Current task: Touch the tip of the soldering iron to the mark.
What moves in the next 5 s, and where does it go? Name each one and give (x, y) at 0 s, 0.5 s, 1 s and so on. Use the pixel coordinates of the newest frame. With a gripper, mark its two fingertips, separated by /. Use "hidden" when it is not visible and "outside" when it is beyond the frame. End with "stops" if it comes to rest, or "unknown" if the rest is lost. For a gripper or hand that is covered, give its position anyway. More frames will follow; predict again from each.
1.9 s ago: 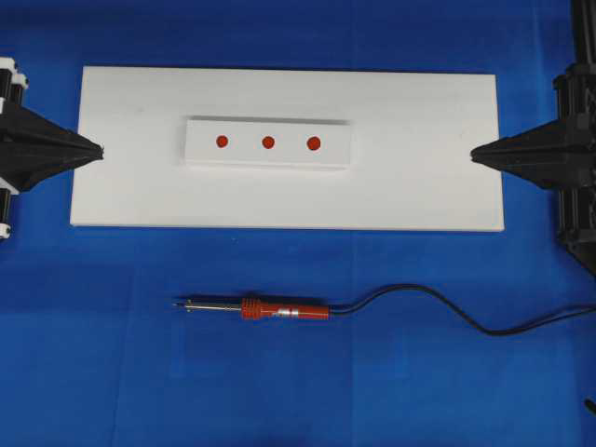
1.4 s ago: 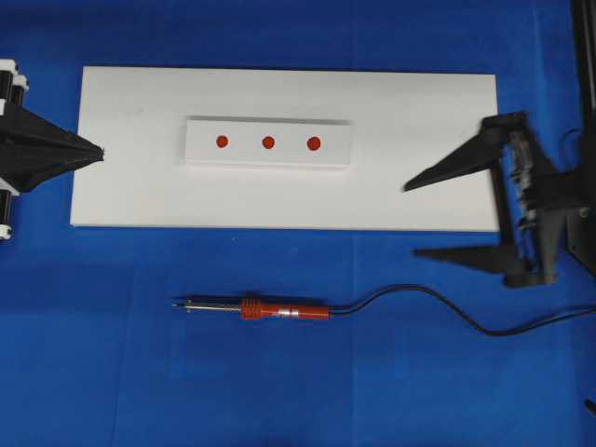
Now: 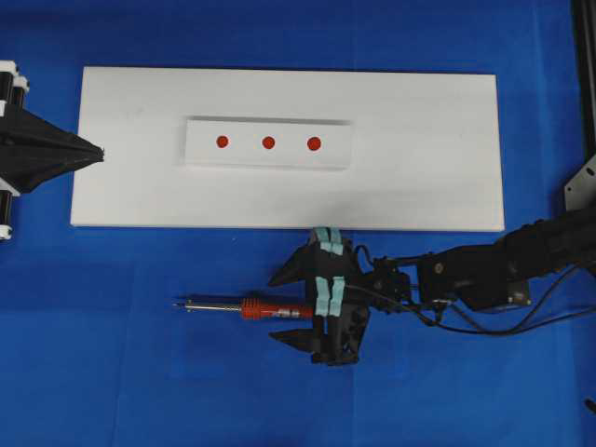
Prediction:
red-handled soldering iron: (253, 308) (253, 308) (252, 312) (259, 309) (272, 305) (280, 291) (286, 226) (289, 140) (294, 109) (310, 110) (312, 110)
robot's right gripper: (272, 339)/(277, 282) (268, 338)/(273, 291) (267, 317)/(268, 309) (276, 316)/(277, 308) (300, 316)/(299, 306) (303, 309)/(303, 300) (308, 233)/(308, 224) (309, 134)/(310, 125) (304, 115)/(306, 106) (331, 116)/(332, 108) (331, 115)/(332, 107)

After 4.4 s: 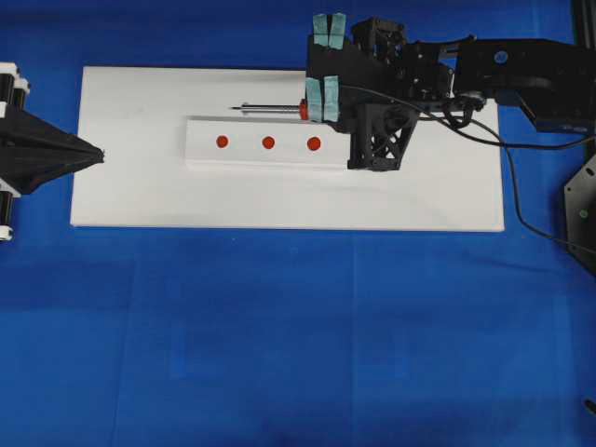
red-handled soldering iron: (310, 110) (312, 110) (313, 111) (310, 113) (307, 132) (297, 137) (295, 138) (293, 139) (292, 141) (292, 141) (293, 130)
robot's right gripper: (327, 117)/(329, 108) (331, 116)/(332, 107) (331, 117)/(332, 108) (328, 119)/(329, 110) (325, 137)/(326, 129) (314, 140)/(315, 132) stops

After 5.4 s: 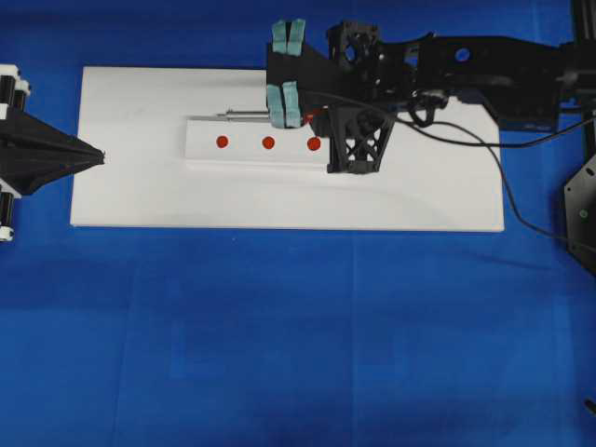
red-handled soldering iron: (296, 116) (302, 111) (354, 115) (362, 116) (362, 117) (356, 125) (339, 141) stops
robot's right gripper: (313, 121)/(315, 113) (319, 117)/(320, 108) (373, 123)/(374, 114) (381, 124)/(382, 115) (381, 124)/(382, 115) (375, 132)/(376, 124) (360, 147)/(361, 140) stops

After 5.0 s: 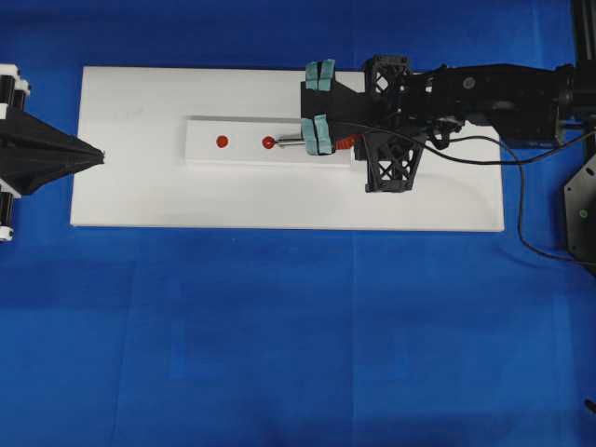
red-handled soldering iron: (335, 141) (339, 112) (346, 98) (375, 101) (415, 103) (413, 107) (399, 127) (387, 138) (385, 141) stops
robot's right gripper: (358, 147)/(359, 139) (360, 116)/(361, 107) (361, 105)/(362, 96) (397, 109)/(398, 100) (435, 112)/(437, 103) (435, 113)/(436, 104) (418, 135)/(419, 126) (411, 144)/(412, 136) stops

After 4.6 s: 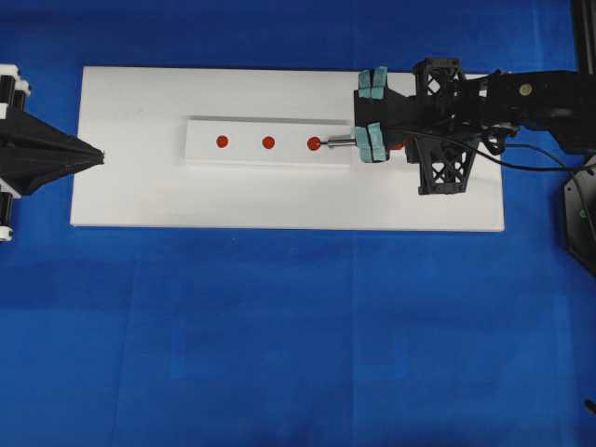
red-handled soldering iron: (384, 142) (383, 142) (383, 142) (393, 112) (399, 96) (402, 134) (409, 232) (402, 274) (310, 275) (280, 281) (270, 291)
robot's left gripper: (99, 150)/(98, 157) (99, 150)/(98, 157) (99, 150)/(98, 157) (99, 150)/(98, 157) (99, 150)/(98, 157) (94, 148)/(93, 155) (91, 147)/(90, 154) stops
robot's right gripper: (410, 148)/(411, 140) (410, 148)/(410, 141) (409, 148)/(410, 140) (409, 130)/(410, 121) (423, 103)/(424, 94) (420, 132)/(422, 123) (429, 236)/(430, 226) (437, 277)/(438, 267) (340, 283)/(341, 273) (269, 275)/(271, 266) (274, 287)/(275, 278)

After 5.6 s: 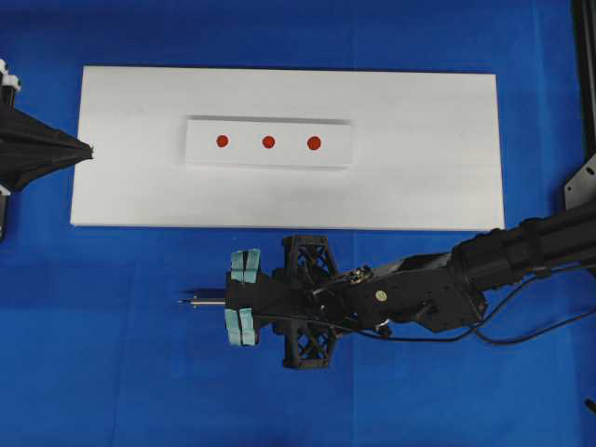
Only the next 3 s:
robot's right gripper: (273, 308)/(274, 300) (269, 312)/(270, 304) (266, 334)/(273, 283) (267, 331)/(277, 267) (279, 309)/(291, 241) (273, 183)/(291, 118) (339, 156)/(358, 88)

